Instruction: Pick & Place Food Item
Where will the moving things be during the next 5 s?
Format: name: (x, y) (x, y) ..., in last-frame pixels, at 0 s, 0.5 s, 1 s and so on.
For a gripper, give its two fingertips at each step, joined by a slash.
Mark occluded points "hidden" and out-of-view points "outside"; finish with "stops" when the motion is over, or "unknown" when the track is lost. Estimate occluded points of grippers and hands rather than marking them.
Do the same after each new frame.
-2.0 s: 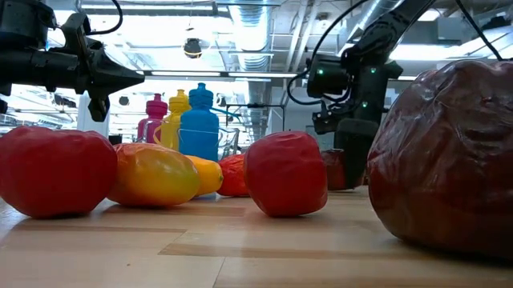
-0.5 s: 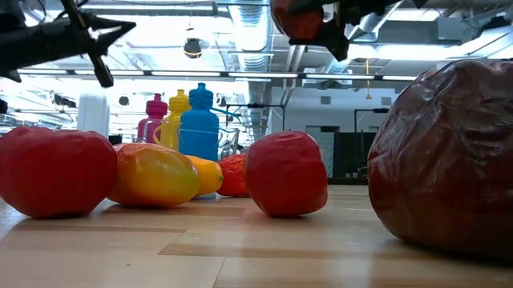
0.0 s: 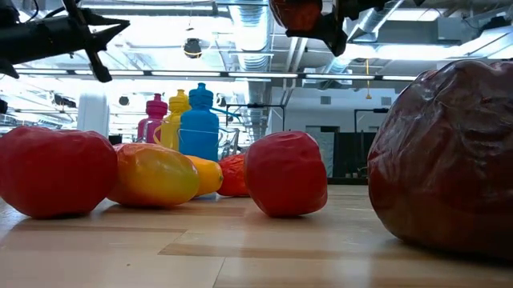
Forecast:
robot's left gripper: (131, 25)/(131, 25) outside outside outside outside outside outside (282, 8)/outside (298, 3)/outside outside outside
robot's right gripper: (285, 3)/(287, 32) (285, 3)/(287, 32) (285, 3)/(287, 32) (285, 2)/(286, 31) outside/(283, 17) outside/(283, 15) outside/(283, 15) outside/(283, 17) outside/(283, 15) outside/(283, 17) outside/(297, 37)

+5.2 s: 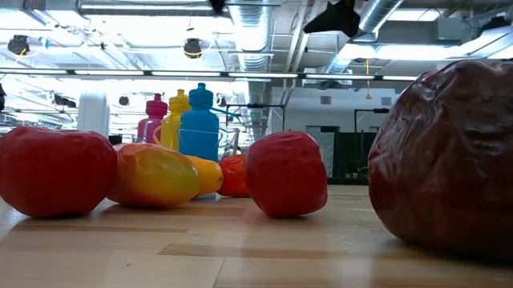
robot's left gripper: outside outside outside outside outside outside outside outside outside outside (144, 27)/outside
robot's right gripper: outside/(304, 32) outside/(320, 37) (319, 9)/(319, 46) (317, 12)/(318, 48) (317, 10)/(319, 47) (317, 10)/(319, 47) (317, 10)/(319, 47) (318, 10)/(319, 47) (318, 10)/(319, 47) outside outside

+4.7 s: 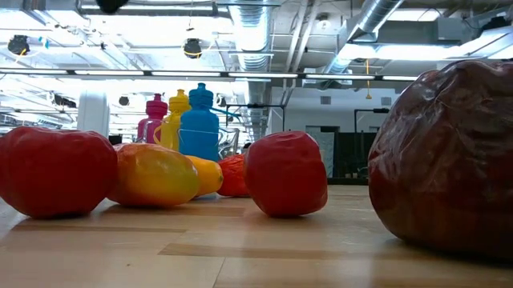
red tomato: (56, 172) (56, 172) (56, 172) (56, 172) (56, 172) (58, 172) (69, 171) (80, 170) stops
orange-yellow mango: (147, 175) (147, 175) (147, 175) (147, 175) (147, 175) (149, 175) (156, 175) (163, 174) stops
robot's left gripper: outside (147, 32)/outside (141, 56)/(109, 20) (121, 93)/(83, 63) (124, 91)/(87, 61) (120, 111)/(80, 87) (112, 137)/(70, 130) (119, 101)/(79, 85) (100, 135)/(52, 128) (80, 142)/(49, 138) (66, 147)/(62, 147)
robot's right gripper: outside outside (380, 4)/(379, 5) outside (422, 3)/(422, 3) (410, 55)/(409, 56) (410, 61)/(409, 62) (410, 64)/(409, 65) stops

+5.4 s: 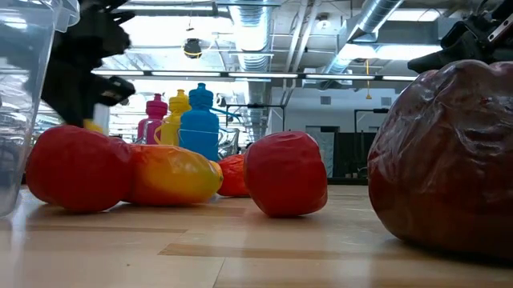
clear plastic container: (16, 96) (16, 96) (16, 96) (16, 96) (16, 96) (16, 96) (14, 78) (9, 40) (7, 32) (5, 25) (4, 20)
robot's left gripper: (87, 133)/(86, 133) outside outside outside outside outside outside outside outside outside outside

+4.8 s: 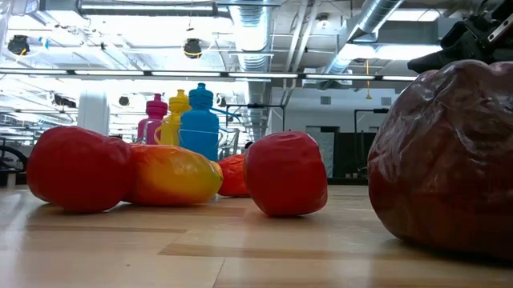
red tomato: (80, 170) (80, 170) (80, 170) (80, 170) (80, 170) (80, 170) (80, 170) (80, 170) (58, 172) stops
robot's left gripper: outside outside (214, 61)/(199, 40) (203, 129)/(177, 116) (155, 122)/(125, 103) (106, 148)/(61, 124) (100, 158)/(43, 135) (112, 162)/(63, 144) (92, 178)/(37, 161) (105, 172)/(60, 157) (94, 192)/(45, 180)

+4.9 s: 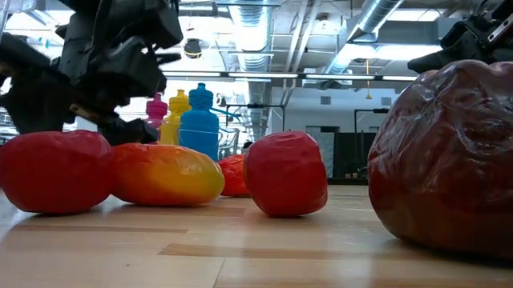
clear plastic container: (3, 14) (3, 14) (3, 14) (3, 14) (3, 14) (5, 28) (10, 56) stops
robot's left gripper: (95, 189)/(45, 175) (93, 191)/(54, 182) (106, 80)/(84, 49) outside outside outside outside outside outside (151, 81)/(158, 68) (168, 106)/(172, 102)

